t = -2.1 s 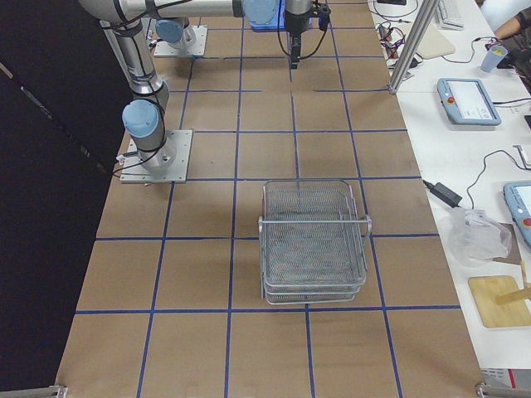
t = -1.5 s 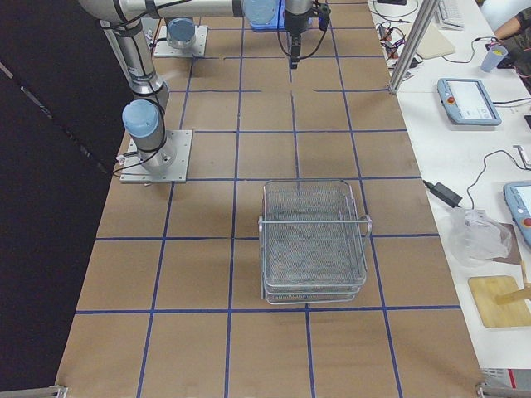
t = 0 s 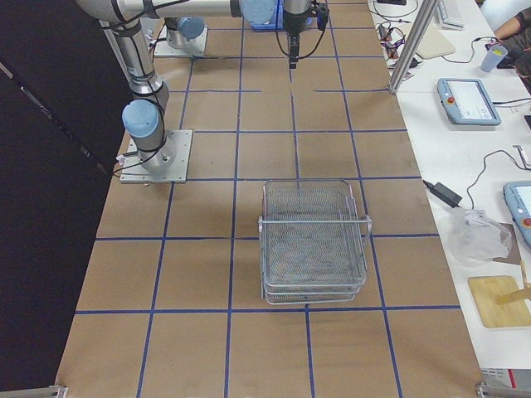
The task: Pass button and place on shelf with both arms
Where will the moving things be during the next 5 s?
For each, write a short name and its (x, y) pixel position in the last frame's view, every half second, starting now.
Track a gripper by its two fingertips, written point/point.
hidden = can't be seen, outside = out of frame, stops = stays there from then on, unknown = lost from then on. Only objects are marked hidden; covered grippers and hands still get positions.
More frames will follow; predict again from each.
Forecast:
robot's left gripper: (290, 13)/(287, 18) (295, 10)/(292, 13) (304, 7)/(299, 9) (311, 22)/(305, 23) (308, 31)/(300, 32) (294, 39)/(286, 39) (291, 39)/(282, 39) (291, 38)/(282, 38) (292, 36)/(283, 37) (291, 37)/(282, 37) (286, 32)/(277, 32)
robot's right gripper: (292, 50)/(292, 68) (292, 49)/(292, 67) (295, 53)/(297, 71) (297, 56)/(307, 76) (295, 43)/(310, 63) (283, 43)/(306, 54) (276, 46)/(302, 48) (266, 40)/(292, 37) (265, 33)/(291, 31) (264, 27)/(290, 27) (264, 27)/(291, 26)

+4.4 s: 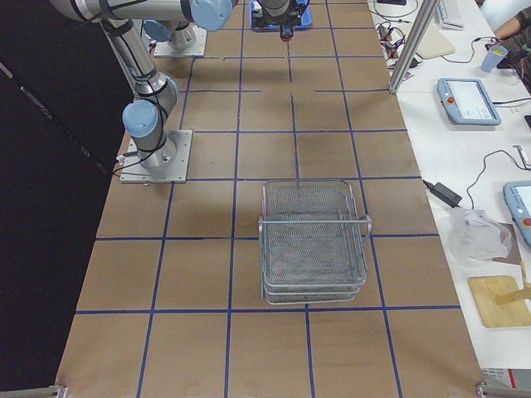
red push button with blue base: (286, 32) (283, 31) (280, 29) (276, 27) (276, 28) (276, 28) (276, 28) (279, 32) (289, 69) (300, 120) (311, 171)
robot's left gripper: (292, 37)/(283, 37) (287, 33)/(278, 33) (283, 31)/(274, 31) (282, 29)/(273, 30) (282, 30)/(273, 31) (281, 30)/(272, 31) (282, 27)/(272, 28) (290, 21)/(266, 24) (297, 17)/(275, 21) (295, 5)/(277, 10) outside
robot's right gripper: (264, 29)/(291, 28) (264, 27)/(291, 26) (264, 25)/(290, 26) (264, 23)/(289, 25) (264, 21)/(287, 22) (271, 21)/(281, 22) (271, 21)/(281, 22) (273, 24)/(283, 24) (286, 63)/(295, 64) (313, 150)/(323, 150) (311, 185)/(322, 186)

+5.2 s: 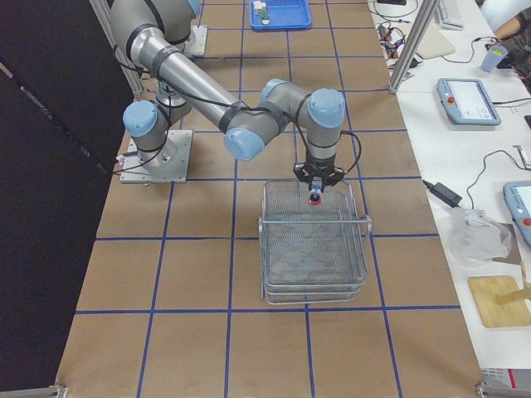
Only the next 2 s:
red push button with blue base: (315, 193) (314, 204) (313, 215) (312, 221) (312, 221)
robot's right gripper: (310, 189)/(321, 190) (304, 187)/(328, 191) (299, 156)/(326, 164) (292, 104)/(315, 115) (292, 65)/(308, 78)

